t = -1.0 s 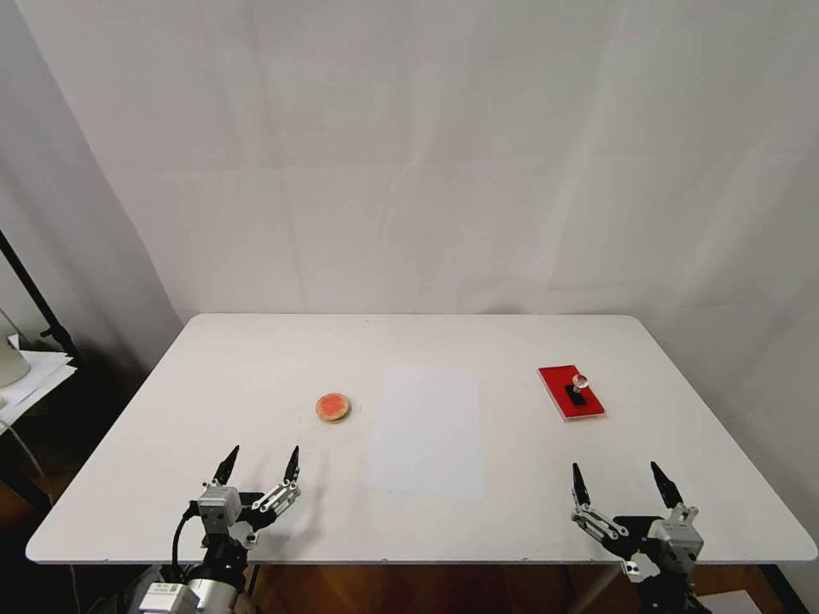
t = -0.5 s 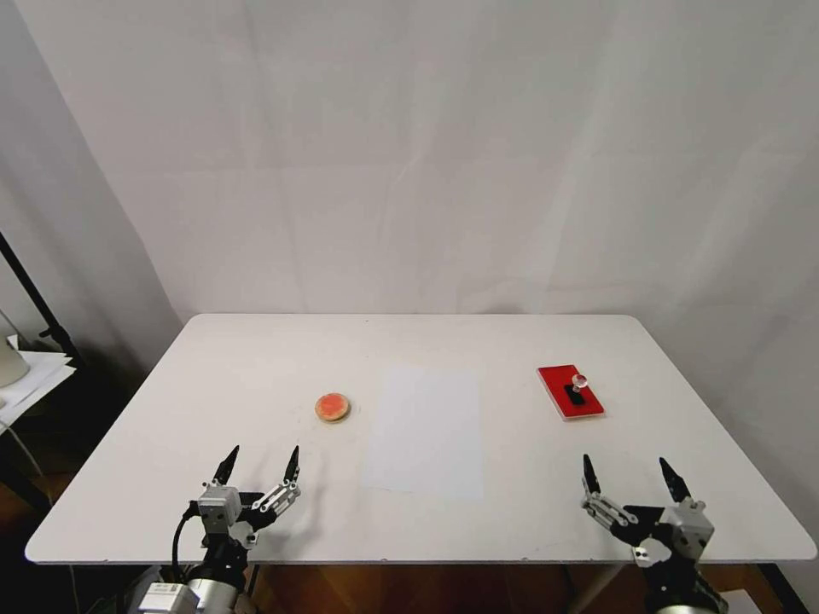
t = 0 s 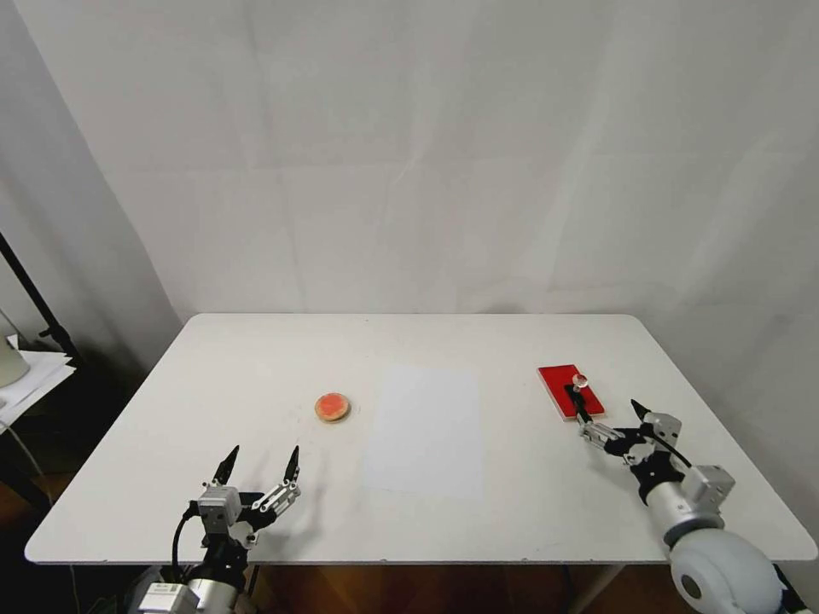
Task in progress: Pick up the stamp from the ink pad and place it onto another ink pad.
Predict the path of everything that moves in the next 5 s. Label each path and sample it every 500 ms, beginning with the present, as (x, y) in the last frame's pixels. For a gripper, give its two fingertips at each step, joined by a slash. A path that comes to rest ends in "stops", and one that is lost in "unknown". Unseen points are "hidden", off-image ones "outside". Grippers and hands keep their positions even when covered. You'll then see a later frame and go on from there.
stamp with silver handle and black base: (577, 390) (577, 390) (577, 390) (578, 391) (580, 391) (512, 366) (434, 380) (417, 380) (371, 353) (342, 376) (325, 393)
robot's right gripper: (637, 399)/(581, 398) (619, 382)/(569, 380) (606, 381)/(567, 379) (587, 380)/(574, 380) (580, 383)/(575, 383) (496, 339)/(491, 341) (430, 372)/(426, 374) (438, 373)/(433, 374) (367, 344)/(362, 346) (324, 375)/(320, 378) (321, 385)/(317, 388)

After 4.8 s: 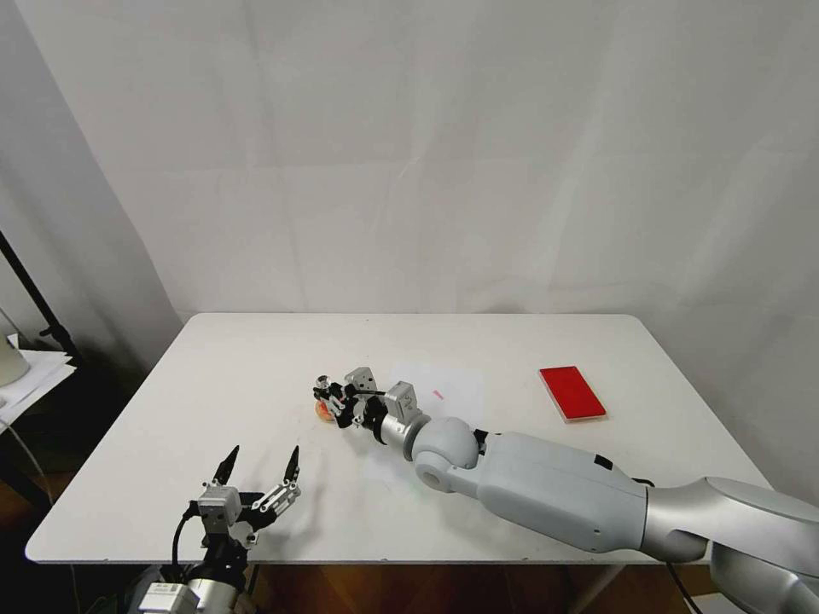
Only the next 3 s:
robot's right gripper: (319, 382)/(315, 385) (323, 390)/(317, 394) (329, 379)/(300, 400) (402, 375)/(365, 419) (555, 365)/(501, 397) (660, 466)/(587, 464) (647, 457)/(576, 461)

